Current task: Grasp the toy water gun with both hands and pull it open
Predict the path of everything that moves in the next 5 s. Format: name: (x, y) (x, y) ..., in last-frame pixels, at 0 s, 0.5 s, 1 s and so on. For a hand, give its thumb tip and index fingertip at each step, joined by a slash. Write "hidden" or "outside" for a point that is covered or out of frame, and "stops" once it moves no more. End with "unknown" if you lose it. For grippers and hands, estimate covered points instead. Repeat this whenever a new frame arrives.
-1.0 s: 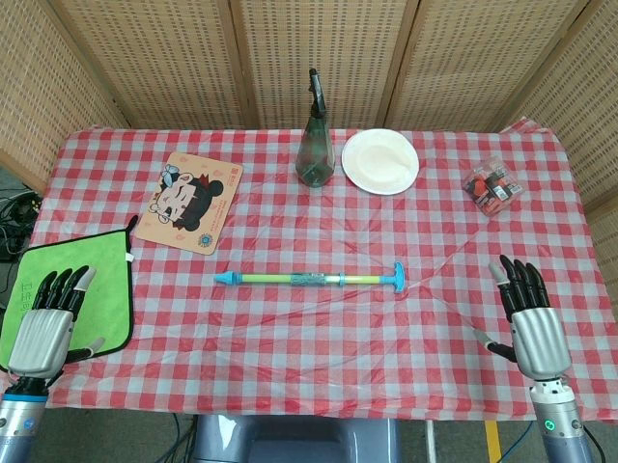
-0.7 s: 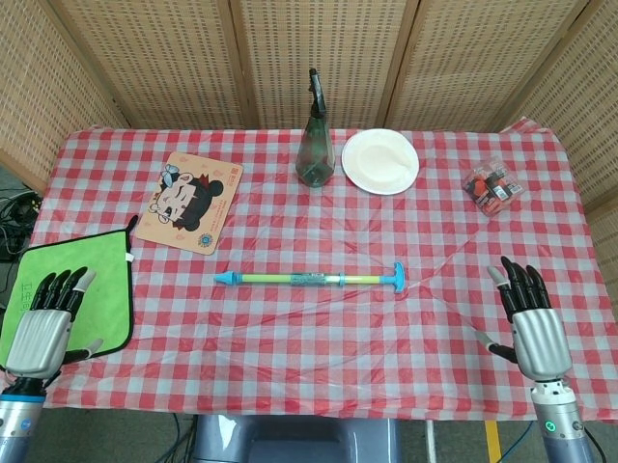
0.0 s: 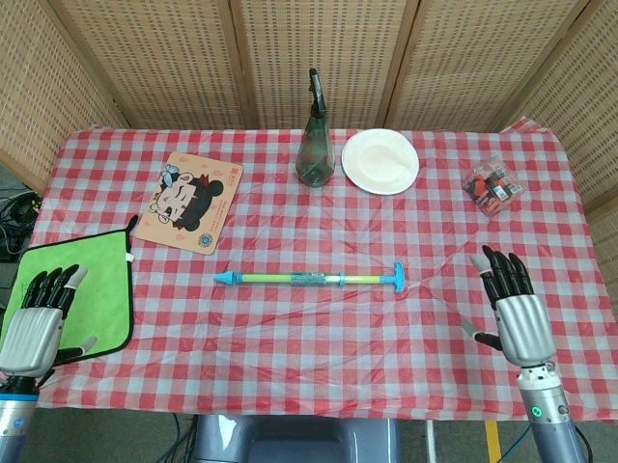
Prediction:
blue and yellow-green toy water gun: (309, 279) (309, 279) (309, 279) (309, 279) (309, 279) (308, 281) (303, 280) (300, 264) (296, 250) (298, 242) (299, 239)
left hand: (96, 339)/(85, 268) (84, 333)/(71, 260) (83, 329)/(70, 258) (84, 329)/(71, 257) (84, 328)/(71, 257) (86, 328)/(72, 257) (92, 319)/(80, 248) (108, 281)/(99, 207) (141, 253)/(143, 193) (176, 250)/(185, 211) (193, 256)/(202, 223)
right hand: (463, 322)/(472, 256) (416, 286)/(412, 254) (389, 276)/(387, 258) (387, 283)/(385, 265) (388, 290)/(385, 270) (387, 289)/(385, 274) (385, 282)/(383, 267) (387, 267)/(385, 251) (386, 254)/(384, 239) (387, 249)/(386, 234) (390, 247)/(389, 233)

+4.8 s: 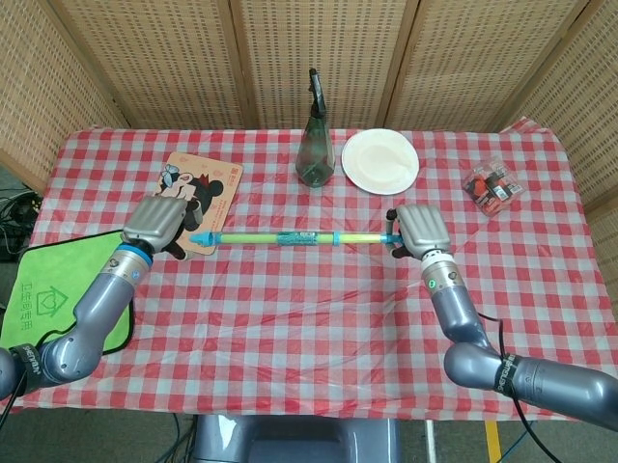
blue and yellow-green toy water gun: (299, 238) (299, 239) (299, 241) (297, 243) (298, 241) (297, 243) (296, 246) (298, 248) (300, 248) (309, 259) (315, 268)
left hand: (190, 256)/(200, 222) (198, 257)/(206, 225) (205, 257)/(213, 228) (211, 254)/(219, 229) (213, 251)/(219, 229) (202, 255)/(207, 234) (180, 264)/(186, 243) (159, 269)/(163, 251) (155, 269)/(160, 250) (155, 281)/(165, 238) (152, 291)/(162, 227)
right hand: (390, 247)/(389, 232) (390, 248)/(389, 234) (390, 249)/(389, 235) (388, 251)/(388, 237) (390, 253)/(390, 239) (400, 251)/(400, 238) (422, 246)/(424, 231) (445, 242)/(447, 227) (451, 243)/(455, 228) (456, 257)/(461, 214) (462, 270)/(469, 205)

